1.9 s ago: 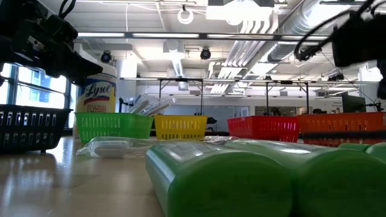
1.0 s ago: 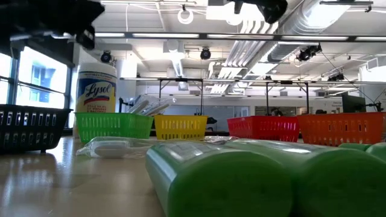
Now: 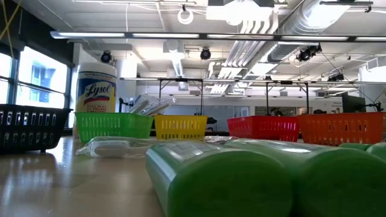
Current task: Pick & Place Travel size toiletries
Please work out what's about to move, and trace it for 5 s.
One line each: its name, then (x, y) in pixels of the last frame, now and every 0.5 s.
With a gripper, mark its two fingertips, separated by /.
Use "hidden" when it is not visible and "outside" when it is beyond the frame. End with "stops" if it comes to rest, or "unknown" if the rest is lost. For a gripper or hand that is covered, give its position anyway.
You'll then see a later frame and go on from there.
robot's left gripper: outside outside outside outside outside outside (58, 18)/(55, 17) (44, 78)/(41, 78) (42, 107)/(38, 107) (44, 112)/(27, 114) (83, 49)/(59, 46)

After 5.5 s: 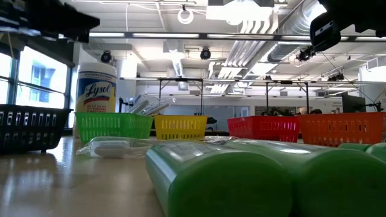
robot's left gripper: (99, 22)/(98, 22) (92, 51)/(92, 51) (84, 62)/(84, 62) (80, 50)/(80, 50) (79, 60)/(79, 60) (78, 62)/(78, 62) (80, 53)/(80, 53) (80, 53)/(80, 53) (81, 54)/(81, 54) (88, 57)/(88, 57) (96, 50)/(96, 50)
robot's right gripper: outside outside (308, 7)/(307, 7) (312, 4)/(311, 4) (301, 46)/(301, 46) outside outside outside outside (268, 36)/(267, 37) (249, 52)/(249, 52)

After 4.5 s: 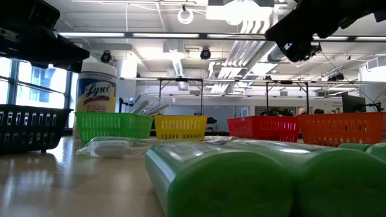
robot's left gripper: (88, 57)/(88, 57) (96, 50)/(96, 50) (96, 50)/(96, 50) (90, 50)/(90, 50) (91, 50)/(91, 50) (92, 41)/(92, 41) (92, 41)/(92, 41) (93, 17)/(93, 17) (93, 19)/(93, 19) (92, 43)/(92, 43) (92, 41)/(92, 41)
robot's right gripper: (268, 36)/(267, 37) (249, 52)/(249, 52) (248, 63)/(248, 63) (244, 65)/(244, 65) (238, 69)/(238, 69) (226, 84)/(226, 84) (223, 84)/(224, 85) (219, 82)/(223, 85) (221, 86)/(223, 90) (272, 94)/(263, 102) (292, 78)/(289, 93)

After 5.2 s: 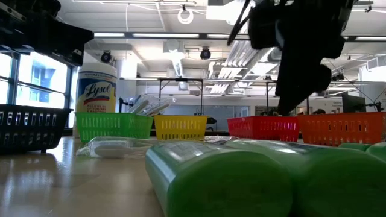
robot's right gripper: (283, 97)/(284, 113) (285, 126)/(291, 135) (291, 159)/(297, 161) (299, 176)/(302, 172) (295, 174)/(296, 172) (286, 159)/(286, 159) (269, 115)/(269, 115) (301, 126)/(299, 128) (308, 160)/(313, 160) (306, 162)/(307, 162) (300, 147)/(300, 147)

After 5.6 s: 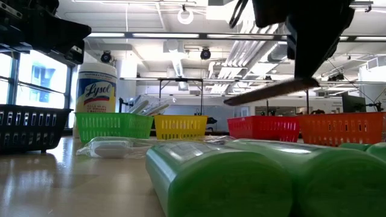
plastic-wrapped dark toiletry stick: (272, 91) (271, 77) (269, 63) (265, 72) (264, 86) (257, 68) (255, 35) (271, 44) (278, 64) (277, 68) (276, 83)
robot's left gripper: (89, 32)/(89, 32) (90, 32)/(90, 32) (90, 33)/(90, 33) (98, 39)/(98, 39) (98, 41)/(98, 41) (96, 43)/(96, 43) (97, 41)/(97, 41) stops
robot's right gripper: (299, 85)/(299, 85) (292, 52)/(292, 52) (293, 58)/(293, 58) (282, 68)/(282, 68) (281, 83)/(281, 83) (273, 75)/(273, 75) (263, 15)/(263, 15) (287, 42)/(287, 42) (292, 61)/(292, 61) (291, 62)/(291, 62) (290, 65)/(290, 65)

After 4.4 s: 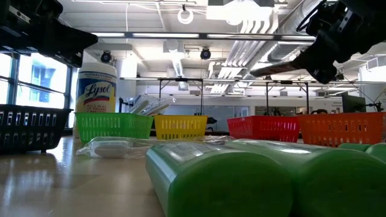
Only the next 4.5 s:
plastic-wrapped dark toiletry stick: (278, 68) (276, 79) (272, 108) (270, 122) (270, 122) (269, 122) (268, 121) (267, 121) (267, 110) (269, 46)
robot's right gripper: (291, 64)/(291, 64) (290, 64)/(290, 64) (284, 73)/(284, 73) (276, 70)/(276, 70) (271, 90)/(268, 91) (275, 121)/(264, 118) (275, 129)/(265, 125) (273, 127)/(270, 125) (269, 120)/(269, 120) (263, 63)/(263, 63)

